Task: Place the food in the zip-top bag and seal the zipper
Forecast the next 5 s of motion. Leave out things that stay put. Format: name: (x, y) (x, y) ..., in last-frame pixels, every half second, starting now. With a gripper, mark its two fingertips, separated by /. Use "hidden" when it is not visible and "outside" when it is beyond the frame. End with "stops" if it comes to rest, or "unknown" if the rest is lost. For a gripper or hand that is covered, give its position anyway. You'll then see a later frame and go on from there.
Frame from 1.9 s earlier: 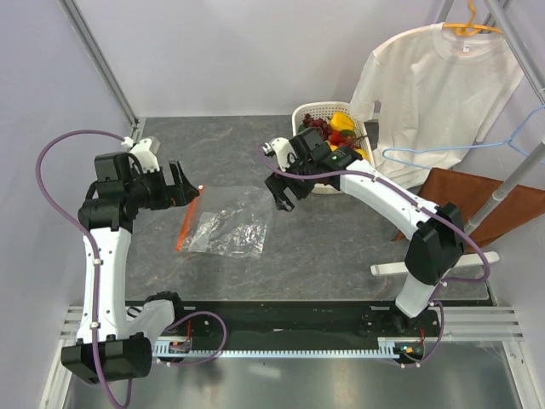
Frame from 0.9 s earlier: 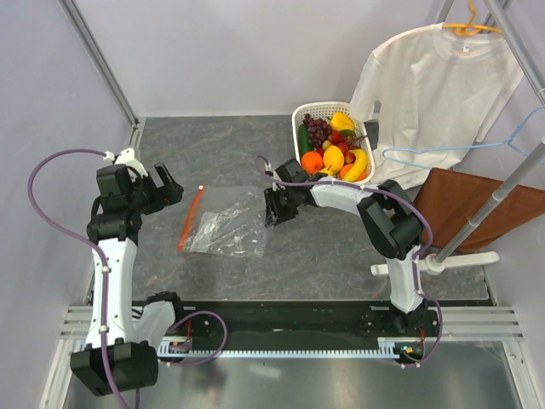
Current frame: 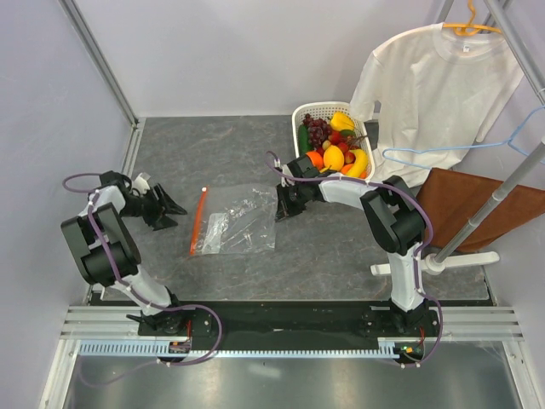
clear zip-top bag with orange zipper: (236, 220) (236, 220) (237, 219) (213, 195) (198, 190) (217, 197) (221, 200) (230, 201) (233, 202) (229, 195) (230, 191)
robot's left gripper: (177, 222)/(186, 212) (187, 235)/(193, 226) (205, 233)/(208, 228) (188, 190)/(188, 190) (206, 197)/(206, 197) (238, 207)/(238, 207) (238, 201)/(238, 201) (218, 185)/(237, 187) (231, 188)/(243, 192) (201, 178)/(201, 178) (205, 182)/(205, 182)
robot's right gripper: (278, 220)/(278, 220) (278, 220)/(278, 220) (277, 221)/(277, 221) (273, 211)/(289, 203) (263, 191)/(279, 188) (262, 198)/(277, 203) (249, 203)/(249, 203) (249, 195)/(249, 195) (244, 200)/(244, 200) (257, 200)/(257, 200) (255, 190)/(270, 183)

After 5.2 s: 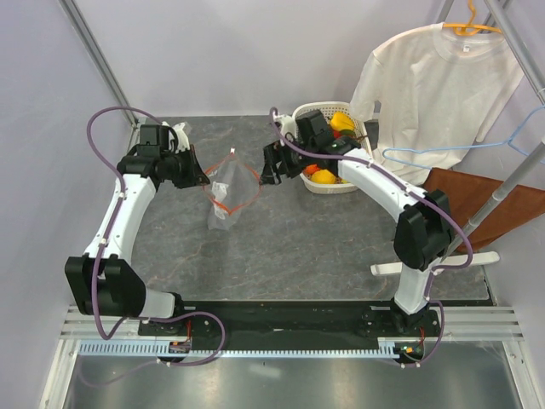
clear zip-top bag with orange zipper: (230, 189) (226, 185) (226, 185) (225, 184) (226, 184) (225, 185) (228, 188) (226, 188) (223, 198) (225, 204) (228, 193)
yellow pear: (324, 176) (324, 176) (324, 176) (324, 176) (324, 176) (319, 172) (294, 143) (229, 162) (240, 182) (236, 198) (225, 217)
robot's left gripper: (209, 181)/(209, 181) (211, 178)/(211, 178) (211, 178)/(211, 178) (212, 177)/(212, 177) (212, 177)/(212, 177) (213, 178)/(213, 178) (218, 182)/(218, 182) (225, 175)/(225, 175) (225, 179)/(225, 179) (232, 184)/(232, 184) (226, 169)/(226, 169)
robot's right gripper: (261, 181)/(278, 172) (315, 158)/(334, 151) (320, 170)/(340, 163) (314, 179)/(335, 175) (311, 180)/(332, 176) (309, 172)/(329, 168) (288, 141)/(304, 136) (221, 162)/(234, 150) (233, 185)/(248, 172) (229, 197)/(243, 174) (265, 144)/(286, 126)

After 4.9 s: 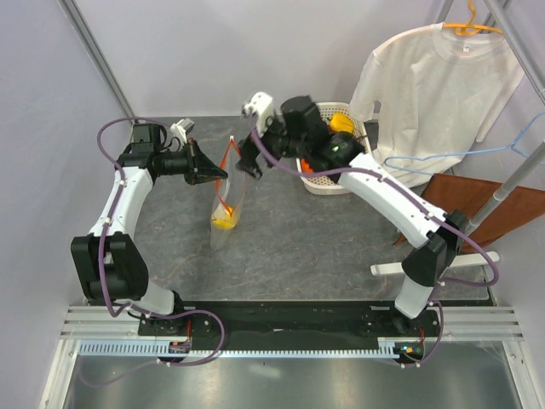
yellow lemon: hidden (334, 161) (334, 161) (334, 161) (329, 154) (295, 129) (235, 133) (231, 155) (232, 196) stops
round orange: (312, 164) (312, 164) (312, 164) (312, 164) (315, 165) (325, 172) stops
blue wire hanger: (495, 157) (496, 152) (496, 149) (496, 149) (497, 148) (498, 146) (496, 150) stops
robot's left gripper: (227, 175)/(227, 175) (225, 164)/(225, 164) (223, 163)/(223, 163) (223, 164)/(223, 164) (223, 165)/(223, 165) stops
robot's right gripper: (238, 165)/(256, 141) (307, 159)/(330, 148) (322, 161)/(345, 153) (323, 164)/(343, 156) (325, 162)/(341, 155) (299, 124)/(314, 118) (227, 141)/(239, 128) (227, 163)/(240, 150) (233, 154)/(253, 139) (295, 144)/(317, 133) (312, 179)/(333, 166)

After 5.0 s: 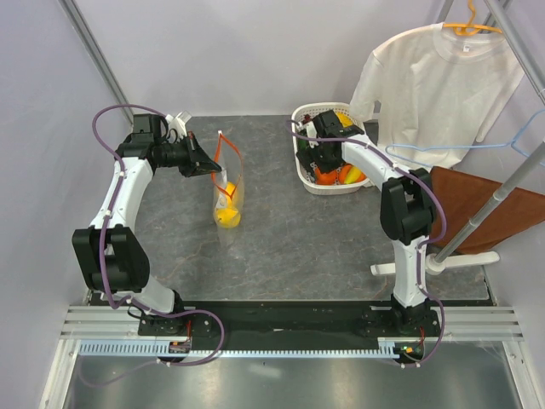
clear zip-top bag with orange zipper: (228, 189) (228, 189) (230, 189) (238, 189) (239, 192) (242, 189) (245, 180) stops
yellow pear: (227, 217) (227, 217) (228, 217) (229, 218) (230, 219) (234, 219) (238, 216) stops
round orange: (325, 174) (325, 173) (318, 156) (275, 138) (252, 173) (250, 190) stops
purple grape bunch: (317, 130) (317, 130) (317, 130) (317, 130) hidden (317, 130) (317, 130) (317, 130) (316, 130) (313, 130) (310, 119)
robot's left gripper: (221, 169)/(221, 169) (221, 169)/(221, 169) (221, 169)/(221, 169) (240, 180)/(240, 180) (240, 173)/(240, 173) (243, 169)/(243, 169) (245, 154)/(245, 154) (243, 155)/(243, 155) (241, 157)/(241, 157) stops
robot's right gripper: (313, 181)/(334, 168) (315, 183)/(334, 173) (310, 156)/(328, 147) (260, 143)/(275, 133) (243, 185)/(257, 171) (245, 171)/(263, 153) (311, 120)/(335, 112) (310, 144)/(332, 132) (310, 143)/(328, 134) (320, 128)/(320, 128) (316, 105)/(316, 105)

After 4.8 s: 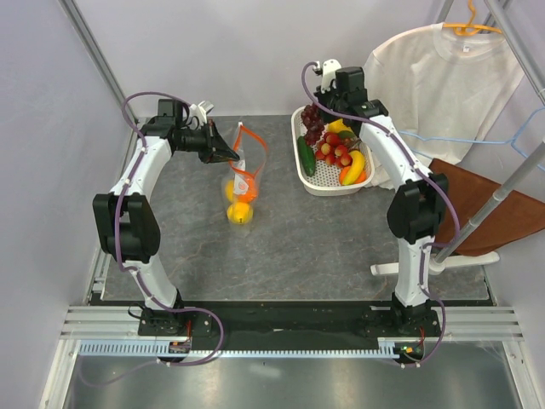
clear zip-top bag with orange zipper: (244, 177) (244, 177) (244, 177) (244, 179) (250, 183) (252, 186) (252, 185) (250, 176) (250, 179) stops
yellow pear: (240, 213) (240, 213) (240, 213) (240, 213) (240, 213) (240, 213) (241, 212) (247, 203) (250, 208) (253, 214) (253, 214)
round orange: (246, 190) (246, 190) (246, 190) (247, 191) (253, 197) (255, 199) (255, 198) (261, 185) (263, 189) (265, 194) (265, 194)
purple grape bunch: (313, 124) (302, 110) (268, 125) (251, 147) (257, 170) (259, 175) (257, 174) (249, 167) (250, 172) (251, 177) (253, 177)
robot's left gripper: (239, 158)/(239, 158) (239, 159)/(239, 159) (240, 160)/(240, 160) (240, 163)/(240, 163) (241, 162)/(241, 162) (240, 162)/(240, 162) (239, 163)/(239, 163) (221, 157)/(221, 157) (229, 177)/(229, 177) (229, 173)/(229, 173) (231, 173)/(231, 173)
robot's right gripper: (319, 112)/(319, 112) (308, 95)/(308, 95) (269, 108)/(269, 108) (251, 141)/(251, 141) (240, 158)/(256, 144) (284, 157)/(300, 152) (281, 172)/(281, 172) (275, 153)/(275, 153) (270, 163)/(275, 161) (313, 137)/(333, 126) (352, 157)/(364, 156)

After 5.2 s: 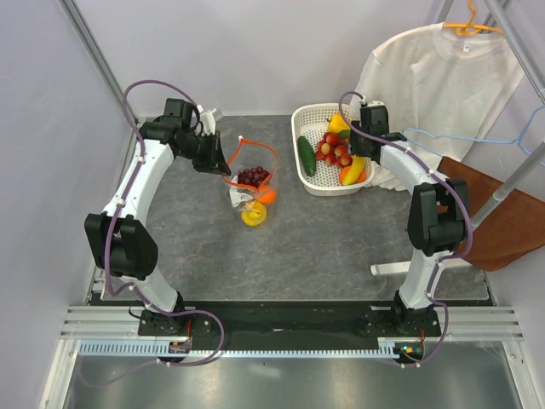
red lychee bunch with leaf: (336, 148) (336, 148) (335, 147) (333, 146) (323, 136) (308, 122) (283, 122) (262, 150) (255, 164) (249, 169) (252, 175)
blue wire hanger: (501, 144) (498, 139) (498, 144) (497, 146) (497, 148) (493, 151) (485, 155) (480, 157) (486, 148) (490, 138) (490, 135)
brown cloth: (481, 214) (463, 204) (471, 208) (471, 208) (461, 206) (431, 208) (428, 215) (438, 211) (458, 197) (467, 192) (467, 196)
robot's right gripper: (352, 150)/(366, 150) (351, 141)/(365, 144) (347, 143)/(361, 146) (348, 137)/(348, 137) (331, 123)/(331, 123) (320, 106)/(320, 106) (294, 105)/(294, 105) (268, 128)/(268, 128) (256, 147)/(256, 147) (247, 153)/(247, 153) (250, 161)/(250, 161)

